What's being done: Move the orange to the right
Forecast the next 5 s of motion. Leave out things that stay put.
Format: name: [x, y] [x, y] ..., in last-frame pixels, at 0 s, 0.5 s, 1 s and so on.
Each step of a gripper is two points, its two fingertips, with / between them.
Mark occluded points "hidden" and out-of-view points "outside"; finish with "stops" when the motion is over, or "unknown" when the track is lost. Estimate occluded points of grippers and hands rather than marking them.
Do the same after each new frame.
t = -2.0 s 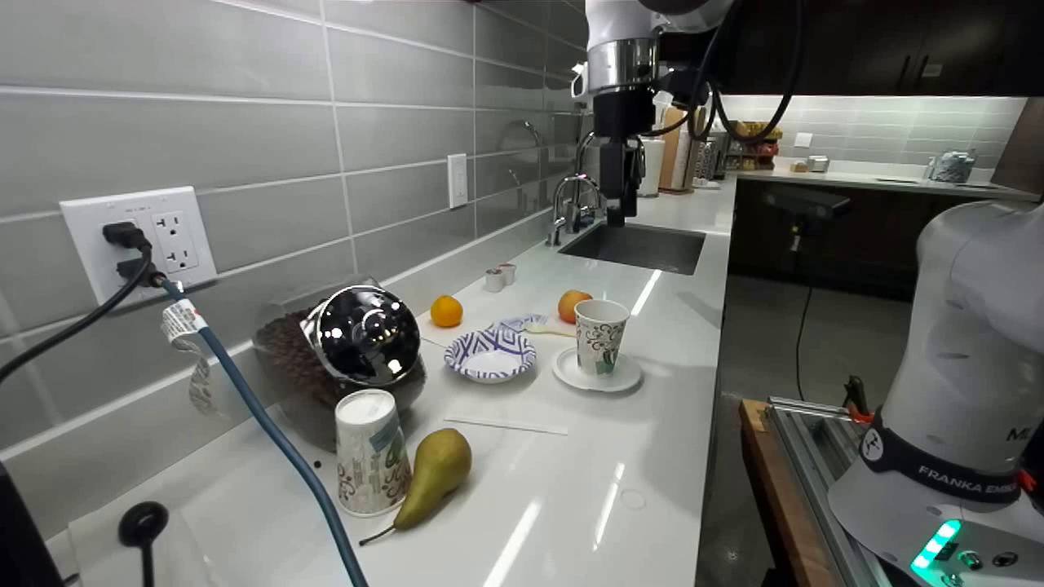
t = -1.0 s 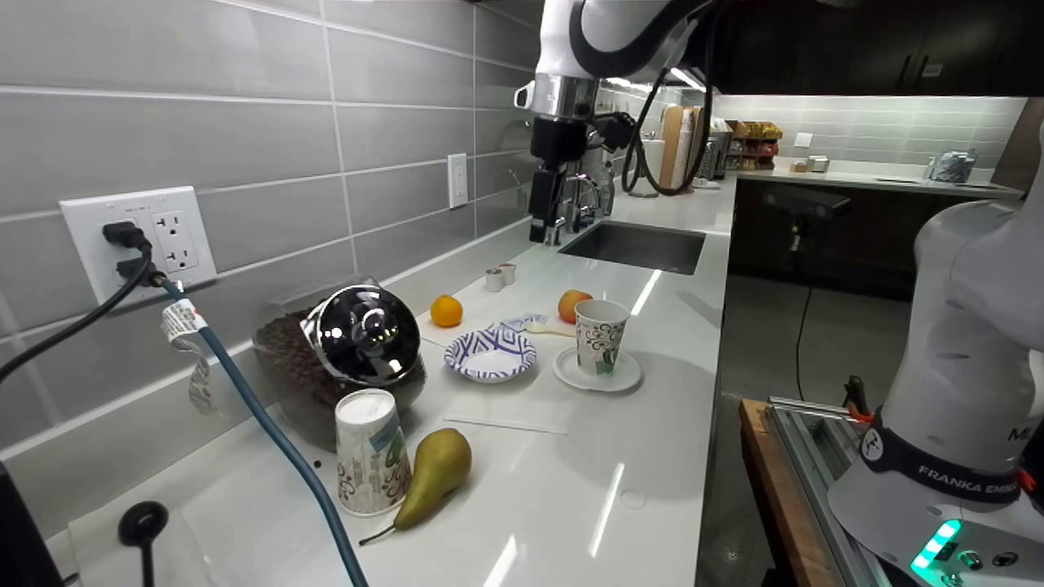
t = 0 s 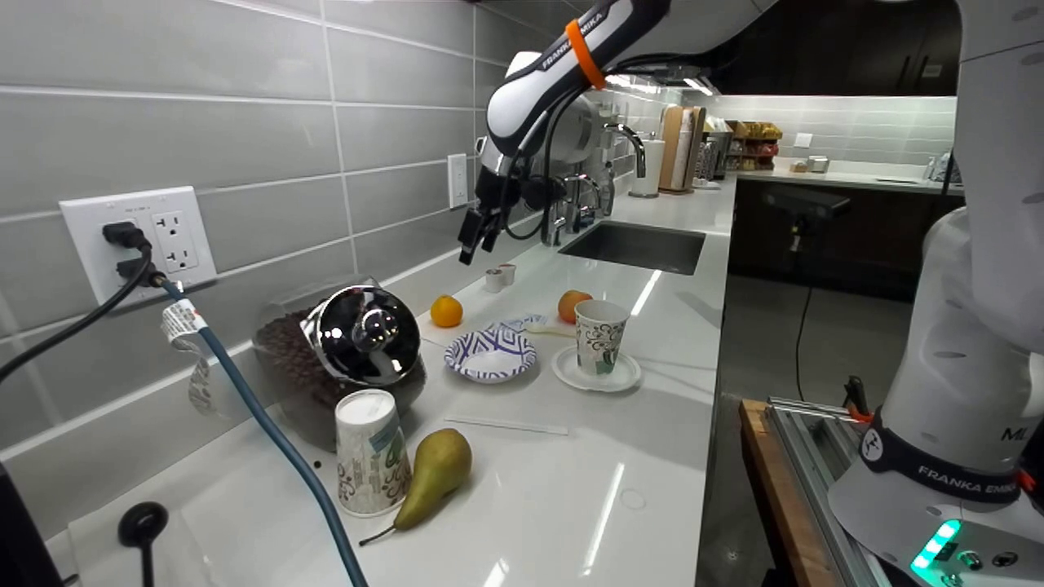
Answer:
gripper: [486, 250]/[466, 262] [483, 255]/[461, 267] [482, 273]/[460, 285] [471, 287]/[450, 300] [465, 297]/[450, 313] [456, 300]/[448, 318] [453, 302]/[448, 320] stops

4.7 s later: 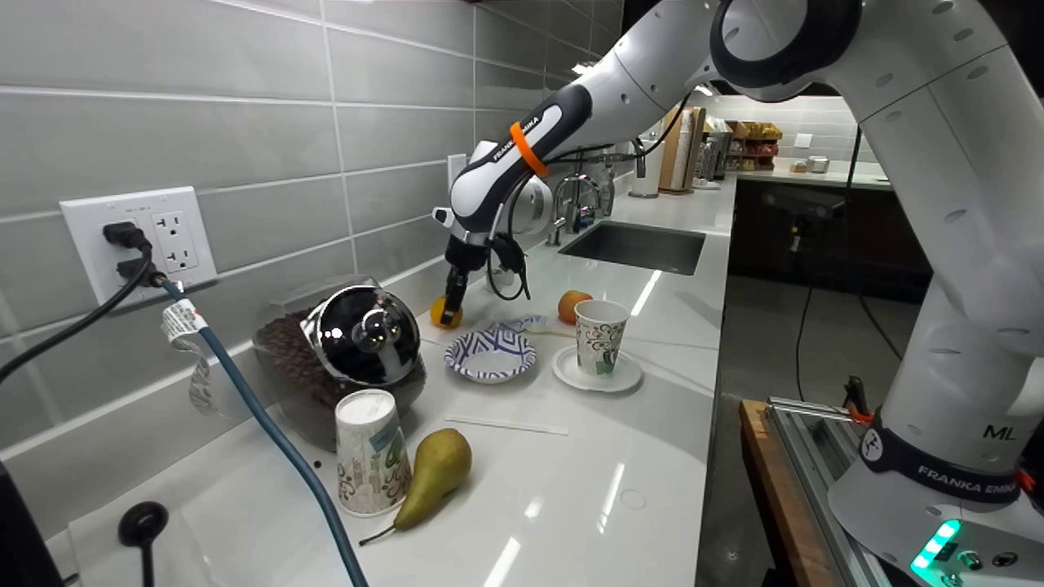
gripper: [447, 308]/[446, 323] [446, 308]/[445, 322] [437, 304]/[435, 317] [442, 291]/[435, 303] [466, 279]/[454, 288] [458, 286]/[441, 296] [453, 291]/[432, 302] [449, 302]/[427, 313] [442, 311]/[421, 324] [435, 315]/[418, 328] [433, 316]/[419, 327]

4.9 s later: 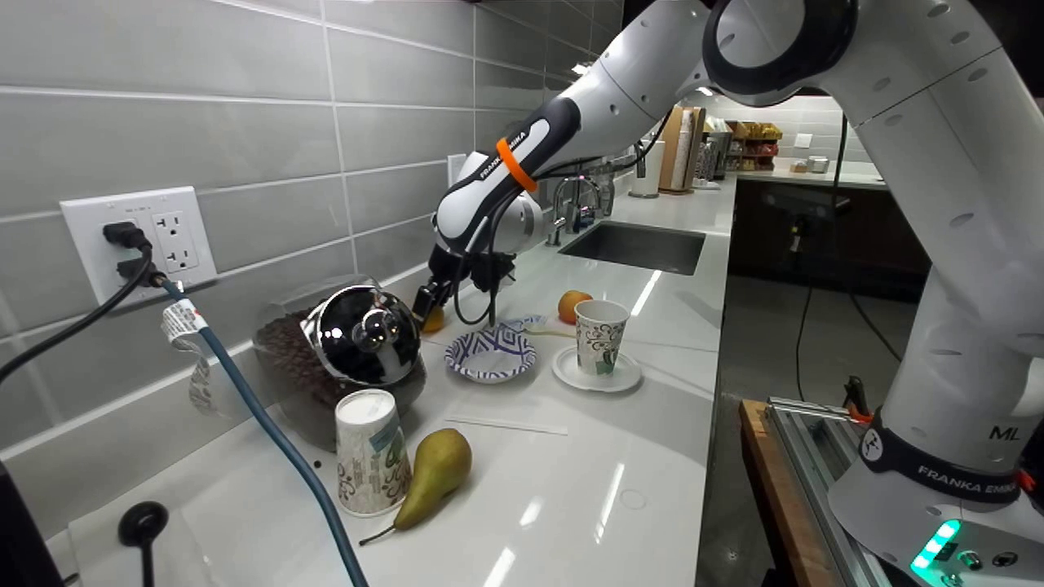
small orange: [427, 316] [427, 316] [424, 318] [424, 310] [442, 290] [487, 265] [530, 246] [536, 246] [550, 239] [551, 240] [540, 255]
gripper: [433, 316]/[419, 328] [432, 316]/[419, 327] [429, 316]/[416, 327] [426, 311]/[412, 321] [447, 293]/[433, 301] [492, 266]/[476, 271] [537, 249]/[519, 251] [541, 252]/[523, 253] [564, 247]/[546, 247] [558, 237]/[541, 236] [549, 263]/[533, 263]

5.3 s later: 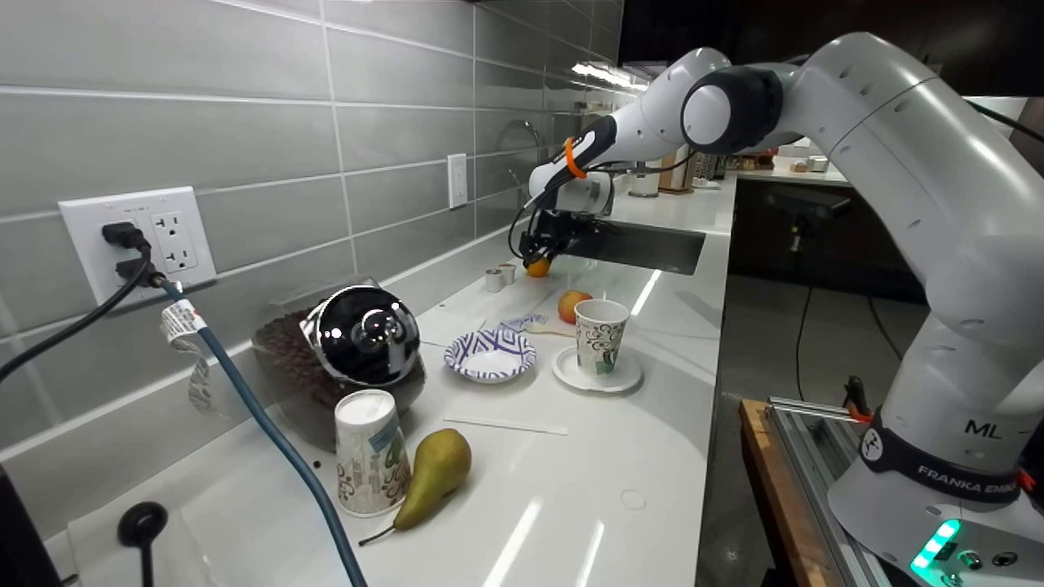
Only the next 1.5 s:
gripper: [547, 265]/[527, 266] [555, 245]/[528, 251] [558, 250]/[531, 263] [536, 279]/[513, 297]

